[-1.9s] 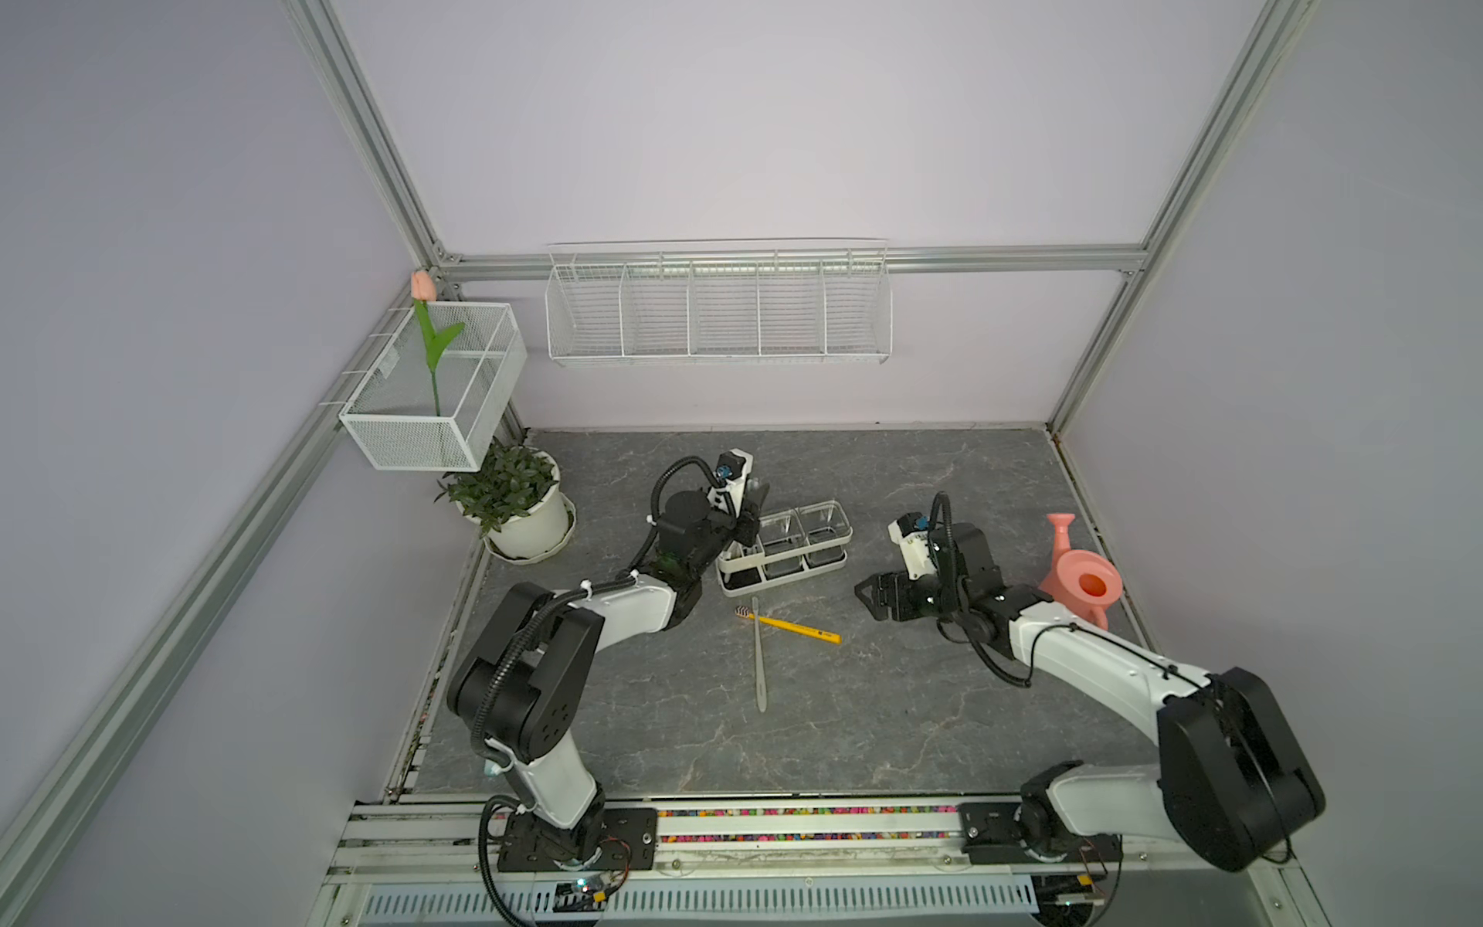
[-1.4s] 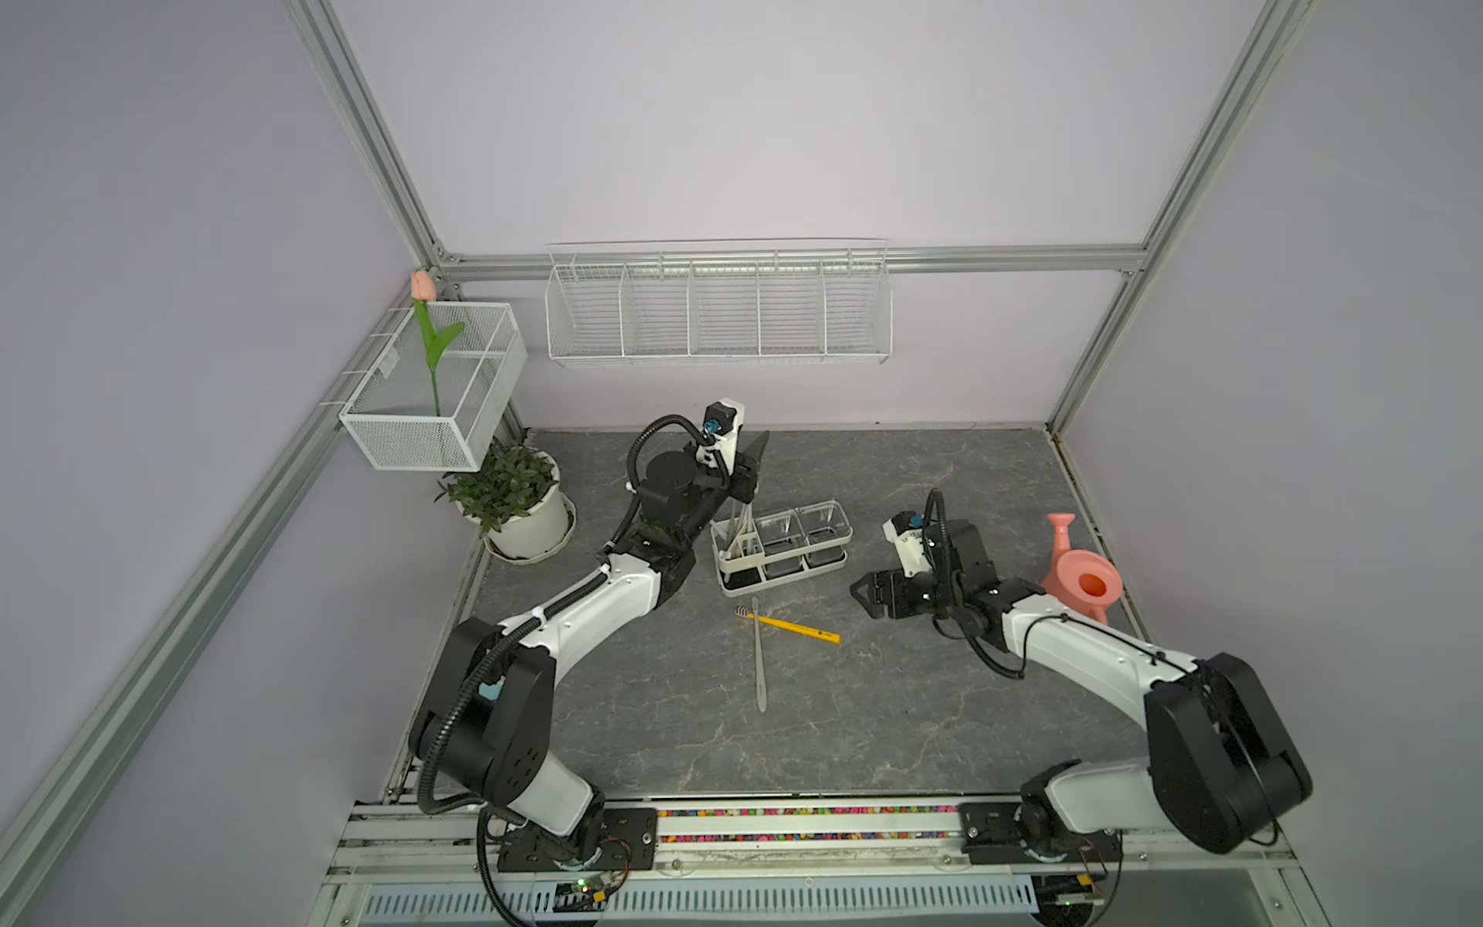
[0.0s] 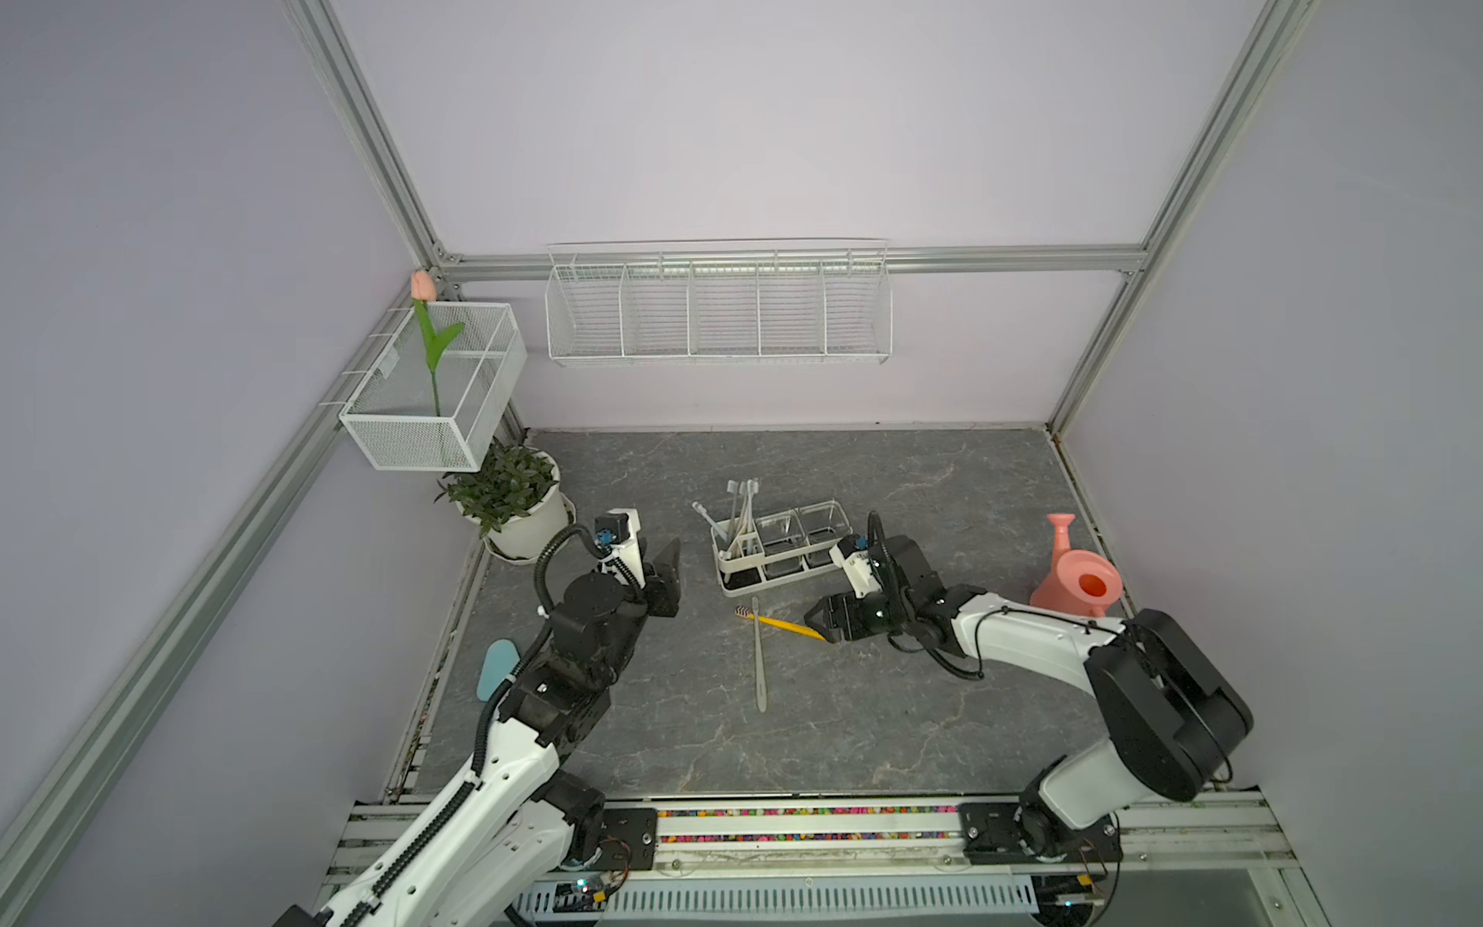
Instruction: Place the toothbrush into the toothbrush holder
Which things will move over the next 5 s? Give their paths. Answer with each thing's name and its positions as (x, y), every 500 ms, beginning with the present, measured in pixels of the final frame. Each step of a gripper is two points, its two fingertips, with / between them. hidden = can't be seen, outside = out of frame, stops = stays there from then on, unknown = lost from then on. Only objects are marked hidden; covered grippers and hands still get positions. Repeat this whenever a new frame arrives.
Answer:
grey toothbrush: (758, 656) (758, 656) (758, 656) (758, 656) (758, 656) (758, 656) (760, 656) (776, 658) (782, 643) (790, 626) (809, 600)
robot's left gripper: (646, 541)/(677, 542) (633, 563)/(664, 564) (629, 564)/(660, 564) (627, 564)/(658, 563) (628, 564)/(660, 563) (628, 564)/(660, 563) (629, 565)/(661, 564) (634, 566)/(666, 566) (638, 569)/(670, 567) (642, 567)/(673, 565) (680, 534)/(709, 533)
robot's right gripper: (805, 620)/(838, 612) (774, 610)/(806, 602) (764, 639)/(793, 627) (764, 656)/(795, 638) (756, 654)/(785, 635) (753, 668)/(780, 650) (758, 664)/(771, 655) (772, 667)/(777, 665) (775, 652)/(780, 650) (790, 632)/(795, 630) (806, 610)/(811, 607)

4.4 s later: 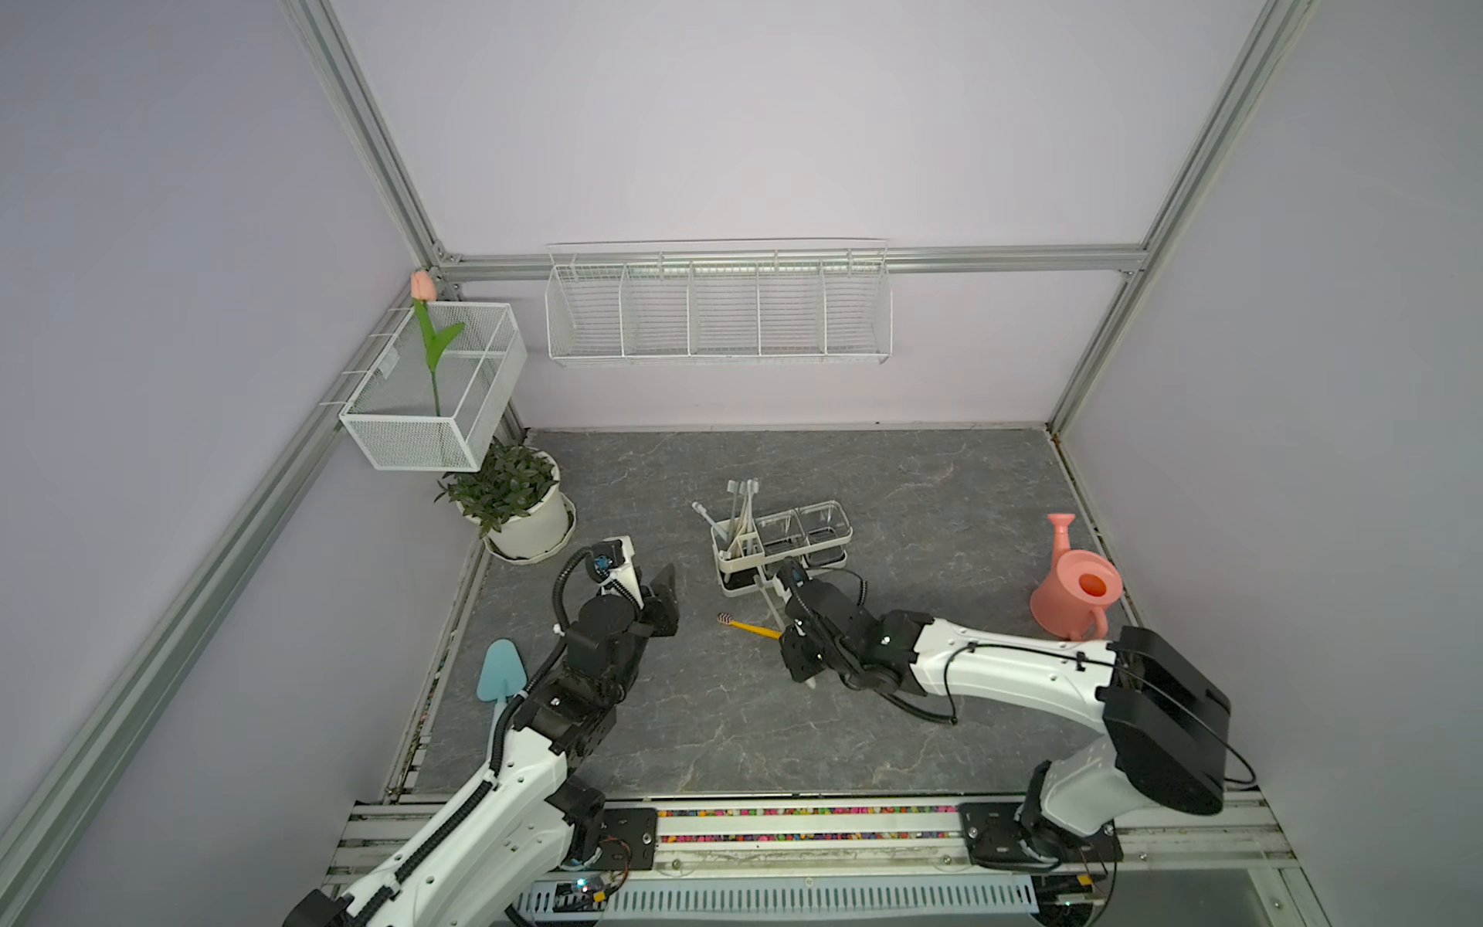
grey toothbrush: (786, 633) (804, 607) (813, 591) (817, 582) (823, 571) (825, 566) (825, 565) (824, 565) (816, 564) (805, 557) (791, 541)
robot's left gripper: (640, 570)/(671, 567) (665, 542)/(695, 541) (718, 531)/(744, 534) (782, 532)/(806, 543) (786, 536)/(810, 548) (802, 529)/(824, 541) (819, 523)/(834, 531) (835, 526)/(837, 527) (821, 520)/(824, 521) (810, 517)/(813, 518) (792, 497)/(795, 499)
robot's right gripper: (784, 638)/(790, 636) (802, 614)/(807, 612) (813, 605)/(818, 603) (816, 593)/(821, 591) (826, 581)/(831, 578) (828, 580)/(833, 577) (828, 578)/(833, 576) (828, 579)/(833, 577) (815, 587)/(860, 567) (846, 590)/(896, 571) (872, 602)/(920, 592)

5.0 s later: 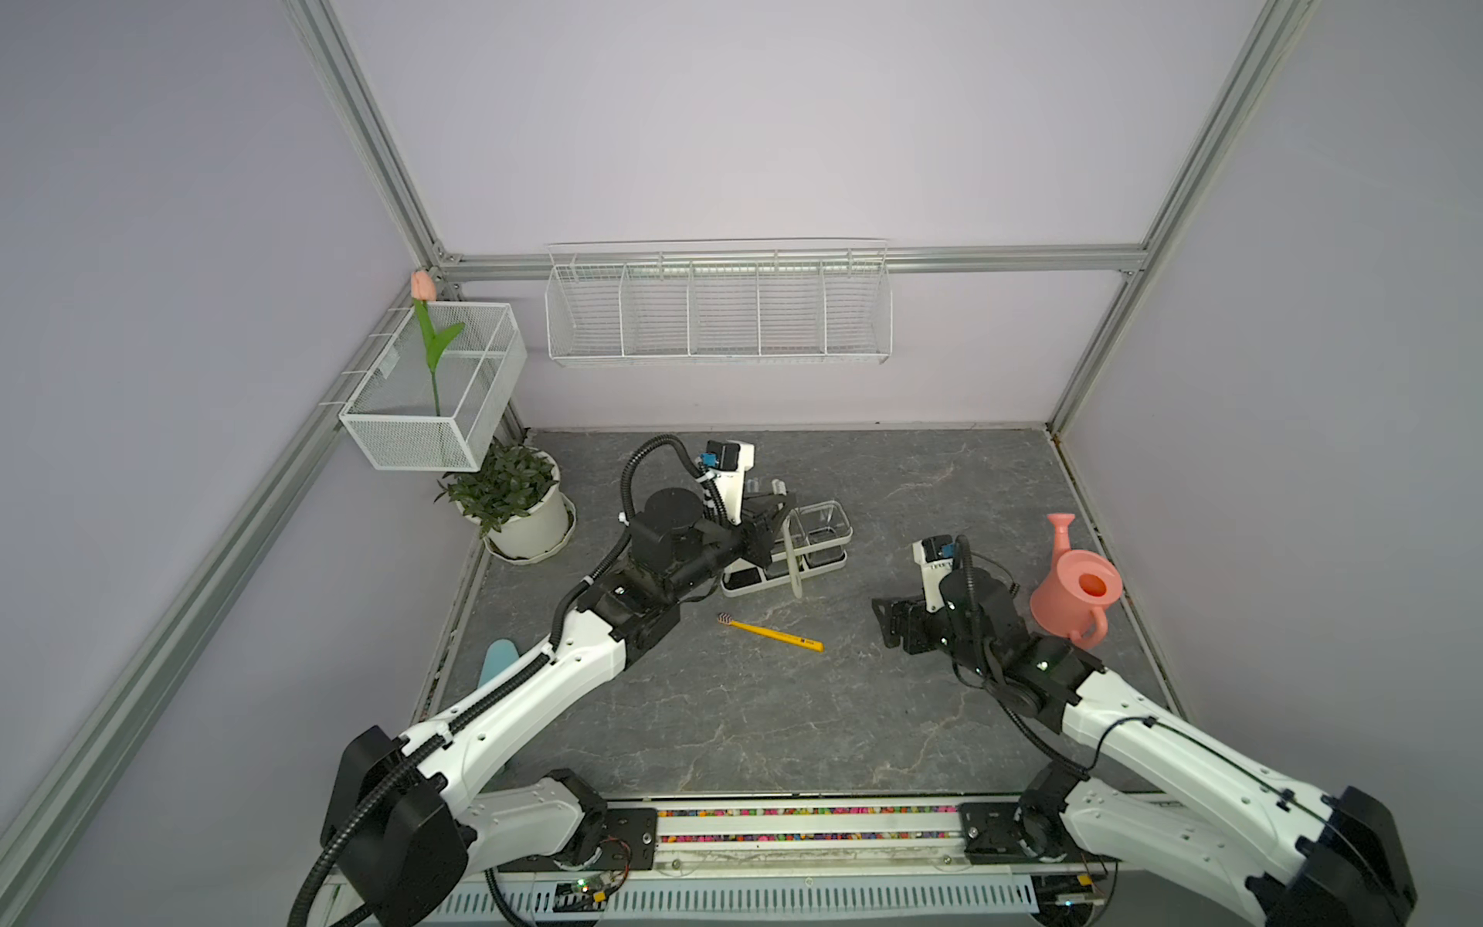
grey toothbrush: (790, 540) (762, 531) (756, 524) hidden hidden hidden hidden hidden hidden hidden hidden
robot's left gripper: (790, 497)/(793, 498) (765, 486)/(769, 487) (771, 482)/(774, 484) (765, 473)/(769, 475) (758, 475)/(762, 476) (761, 477)/(765, 478) (748, 477)/(752, 478) (743, 478)/(746, 480) stops
robot's right gripper: (875, 602)/(923, 594) (892, 613)/(940, 610) (887, 621)/(933, 618) (883, 625)/(928, 620) (881, 627)/(926, 621) stops

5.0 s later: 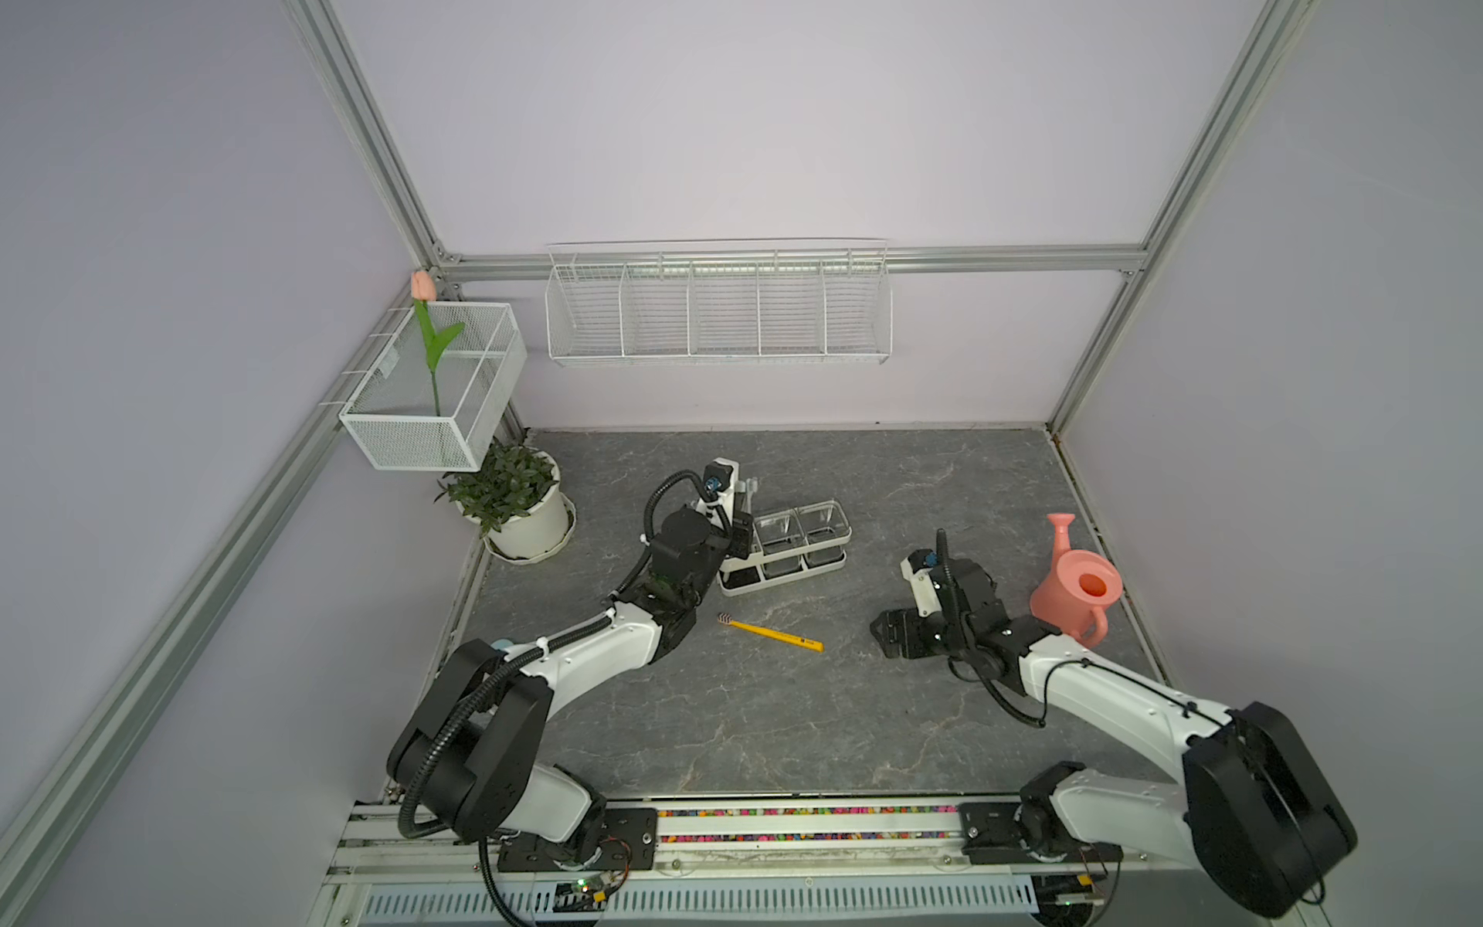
robot's left gripper: (740, 489)/(743, 490) (740, 492)/(744, 493) (741, 496)/(744, 497) (744, 495)/(747, 496) (741, 494)/(750, 496) (748, 494)/(755, 497) (756, 494)/(764, 498) (755, 492)/(769, 498) (757, 490)/(777, 499) (746, 482)/(772, 491) (738, 465)/(768, 475)

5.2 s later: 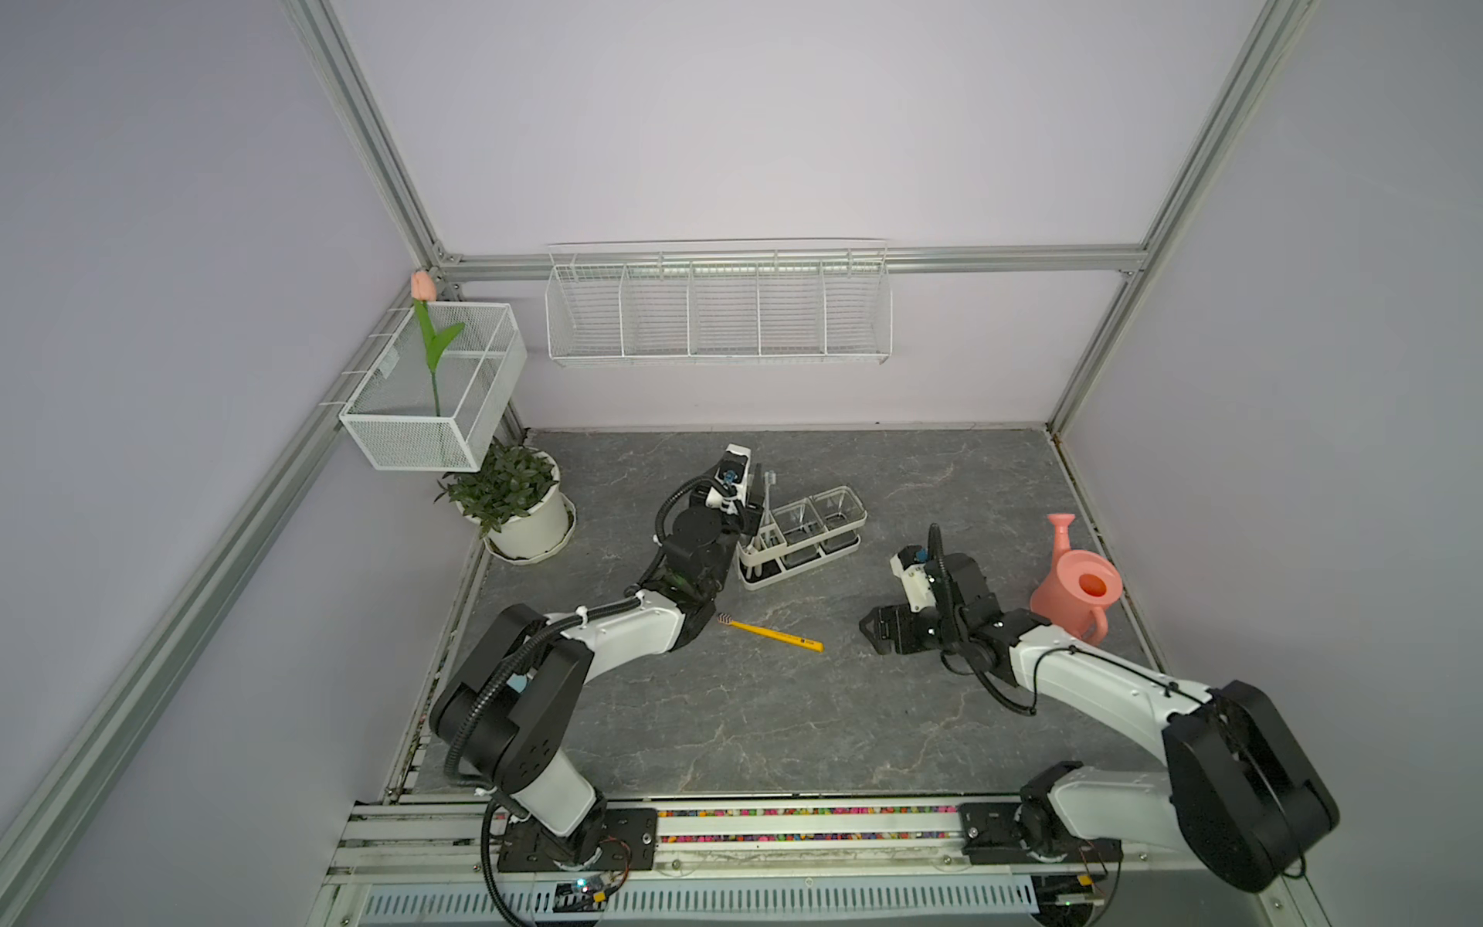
yellow toothbrush: (774, 633) (774, 633) (774, 633) (774, 633) (776, 630) (779, 624) (782, 625) (786, 619) (726, 657) (673, 689) (665, 691)
robot's left gripper: (729, 457)/(760, 467) (641, 437)/(681, 435) (588, 534)/(627, 527) (607, 561)/(646, 555) (606, 571)/(646, 562) (600, 571)/(640, 561) (598, 575)/(638, 565) (613, 584)/(652, 574) (670, 576)/(703, 575) (656, 607)/(691, 602) (655, 677)/(678, 669)
robot's right gripper: (861, 625)/(904, 619) (832, 631)/(872, 615) (797, 633)/(822, 613) (797, 650)/(820, 629) (799, 646)/(809, 636) (799, 648)/(806, 642) (800, 654)/(807, 649) (805, 637)/(811, 633) (814, 603)/(819, 600) (812, 618)/(843, 604) (833, 624)/(869, 608)

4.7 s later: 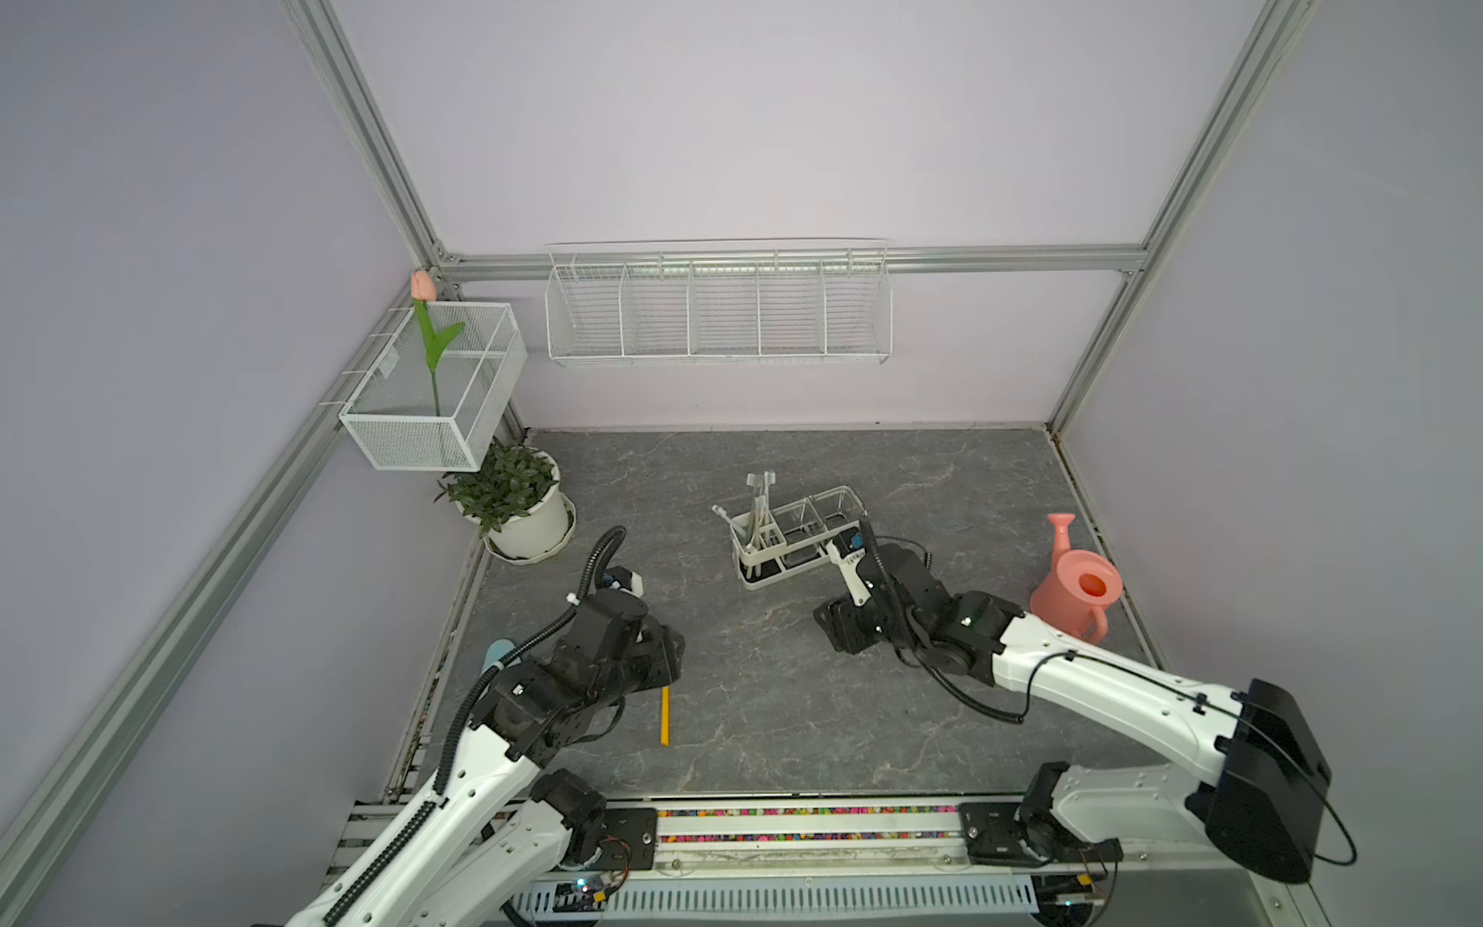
yellow toothbrush: (665, 691) (665, 691) (666, 690) (668, 687) (672, 685) (685, 669) (700, 627) (712, 606) (734, 600) (751, 600) (753, 596)
robot's left gripper: (653, 649)/(682, 642) (658, 692)/(682, 684) (657, 706)/(679, 700) (666, 694)/(680, 690) (668, 692)/(674, 690) (684, 675)/(691, 674) (697, 631)/(703, 630) (708, 613)/(714, 613) (733, 609)/(739, 610) (746, 607)/(752, 608) (748, 604)/(753, 605)
robot's right gripper: (816, 614)/(849, 598) (840, 627)/(876, 612) (848, 623)/(888, 605) (860, 624)/(903, 603) (863, 627)/(908, 606) (856, 626)/(901, 602) (848, 611)/(892, 586) (821, 604)/(858, 579) (790, 582)/(815, 559) (765, 570)/(783, 552) (751, 564)/(764, 553)

